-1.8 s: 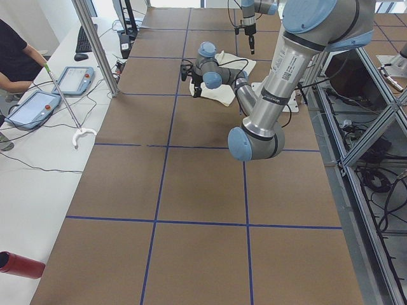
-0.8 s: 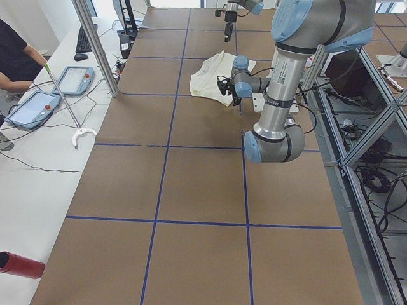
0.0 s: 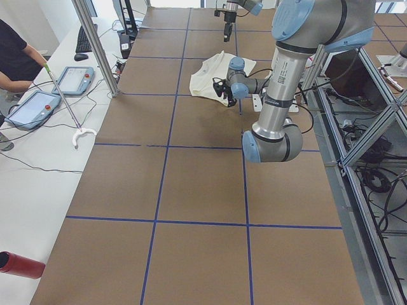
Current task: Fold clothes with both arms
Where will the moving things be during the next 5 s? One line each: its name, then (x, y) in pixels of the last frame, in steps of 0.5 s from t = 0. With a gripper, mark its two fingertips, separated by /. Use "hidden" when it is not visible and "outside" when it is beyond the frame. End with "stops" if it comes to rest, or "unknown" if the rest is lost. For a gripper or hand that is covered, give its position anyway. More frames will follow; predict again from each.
cream shirt: (222, 78) (222, 78) (214, 82) (206, 86) (198, 90) (194, 92) (190, 93) stops
robot's left gripper: (229, 107)/(225, 100) (228, 104)/(227, 102) (222, 102)/(221, 102) (190, 104)/(190, 103) (163, 103)/(163, 102) (151, 100)/(151, 99) (148, 101)/(148, 101) (150, 97)/(149, 88) (163, 98)/(163, 86) (184, 93)/(185, 80) (193, 93)/(194, 80)
robot's right gripper: (226, 43)/(228, 42) (226, 43)/(228, 42) (224, 42)/(227, 42) (223, 42)/(225, 41) (221, 43)/(223, 43) (221, 44)/(223, 43) (219, 46)/(221, 46) (218, 48)/(220, 47) (216, 56)/(218, 52) (216, 70)/(217, 62) (219, 80)/(219, 71)

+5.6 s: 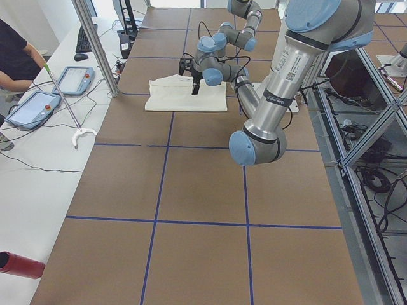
robot's left gripper: (194, 94)/(195, 81) (193, 95)/(195, 82) (194, 95)/(195, 82) (194, 95)/(195, 82) (196, 96)/(198, 83) (197, 95)/(198, 83) (197, 97)/(198, 84) (212, 105)/(209, 92) (225, 110)/(221, 99) (226, 111)/(222, 103) (225, 112)/(222, 105)
robot's right gripper: (220, 85)/(220, 75) (221, 85)/(221, 75) (221, 84)/(221, 74) (219, 82)/(219, 71) (216, 78)/(216, 68) (211, 76)/(211, 65) (205, 73)/(205, 63) (208, 65)/(207, 57) (212, 61)/(211, 53) stops

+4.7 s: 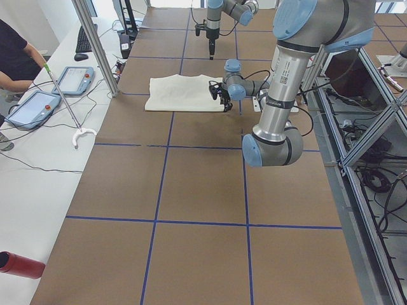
robot's right gripper: (212, 60)/(211, 53) (212, 60)/(211, 53) (212, 60)/(211, 53) (212, 60)/(211, 53) (211, 59)/(211, 52) (213, 60)/(213, 53) (217, 68)/(221, 61) (217, 79)/(222, 72) (219, 82)/(225, 75) stops

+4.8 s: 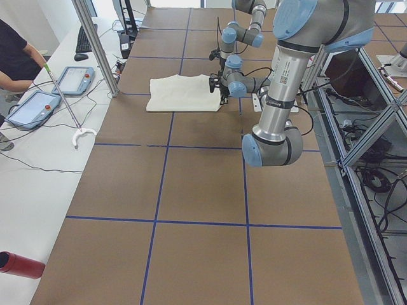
cream shirt: (186, 93) (186, 93) (186, 93) (186, 93) (186, 93) (186, 93) (189, 93) (198, 93) (208, 94) (206, 94) (202, 95)
robot's left gripper: (222, 105)/(222, 104) (221, 104)/(221, 104) (221, 104)/(221, 104) (221, 105)/(221, 104) (221, 105)/(221, 105) (221, 105)/(221, 105) (221, 105)/(221, 105) (229, 102)/(229, 102) (249, 96)/(249, 96) (245, 89)/(245, 89) (216, 86)/(216, 86)
robot's right gripper: (221, 83)/(227, 76) (221, 85)/(226, 78) (221, 85)/(226, 78) (221, 85)/(226, 79) (222, 85)/(225, 81) (222, 83)/(222, 83) (221, 81)/(221, 81) (226, 77)/(226, 77) (239, 74)/(239, 74) (232, 73)/(233, 73) (212, 71)/(212, 71)

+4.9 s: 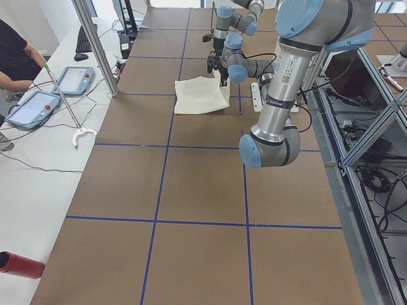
cream shirt: (202, 95) (199, 95) (196, 96) (193, 96) (191, 95) (191, 95) (191, 95) (191, 95) (191, 95) (193, 95) (196, 95)
robot's left gripper: (220, 86)/(220, 86) (198, 88)/(198, 88) (186, 90)/(186, 90) (177, 95)/(177, 95) (168, 102)/(168, 96) (171, 107)/(172, 93) (184, 104)/(184, 89) (189, 105)/(188, 91) (197, 104)/(196, 90) (206, 104)/(205, 90) (214, 103)/(213, 88)
robot's right gripper: (215, 70)/(215, 70) (196, 74)/(196, 74) (186, 78)/(186, 78) (179, 80)/(183, 78) (172, 72)/(180, 68) (168, 63)/(177, 59) (168, 54)/(175, 49) (168, 49)/(174, 44) stops

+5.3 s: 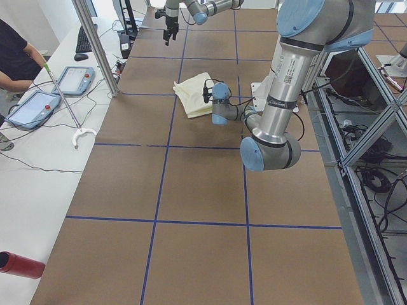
robot's left gripper: (223, 103)/(222, 89) (221, 105)/(221, 91) (182, 119)/(185, 104) (144, 137)/(153, 124) (128, 171)/(143, 158) (147, 207)/(162, 190) (154, 229)/(166, 209) (156, 218)/(167, 197) (163, 223)/(173, 201) (163, 219)/(173, 197) (162, 216)/(172, 195)
robot's right gripper: (168, 46)/(175, 41) (168, 44)/(174, 39) (172, 36)/(176, 30) (184, 25)/(186, 18) (198, 13)/(198, 8) (206, 10)/(206, 5) (207, 10)/(207, 5) (208, 10)/(208, 6) (209, 11)/(209, 7) (208, 10)/(208, 6) (207, 7)/(208, 3)

